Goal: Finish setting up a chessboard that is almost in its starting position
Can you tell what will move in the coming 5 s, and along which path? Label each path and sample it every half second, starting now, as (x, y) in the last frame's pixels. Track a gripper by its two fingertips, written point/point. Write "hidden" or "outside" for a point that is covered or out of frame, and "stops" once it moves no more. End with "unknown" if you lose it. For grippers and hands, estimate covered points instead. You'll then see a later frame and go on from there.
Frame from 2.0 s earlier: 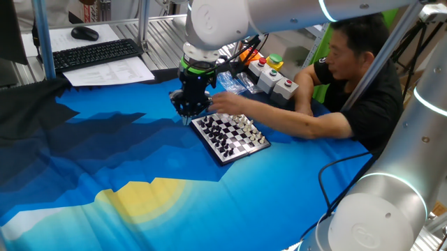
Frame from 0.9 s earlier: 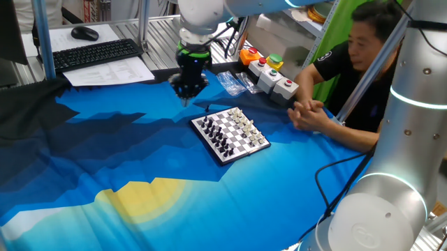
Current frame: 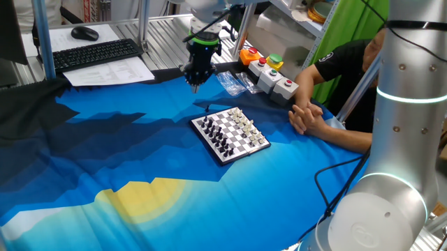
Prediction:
gripper: (193, 93)/(193, 93) (198, 92)/(198, 92) (208, 97)/(208, 97) (213, 100)/(213, 100) (212, 100)/(212, 100) (211, 100)/(211, 100) (211, 100)/(211, 100) (211, 100)/(211, 100) (203, 97)/(207, 96) (204, 101)/(208, 99) (205, 106)/(209, 105)

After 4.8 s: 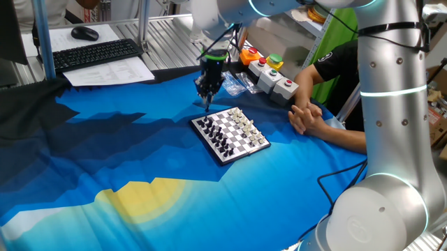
black chess rook: (207, 109) (207, 109) (207, 106) (203, 107) (201, 112) (200, 117) (199, 119) stops
gripper: (205, 104)/(209, 103) (206, 106)/(209, 105) (208, 104)/(208, 104) (204, 102)/(204, 102) (202, 109)/(203, 109) (200, 113)/(200, 113) (200, 115)/(200, 115) stops

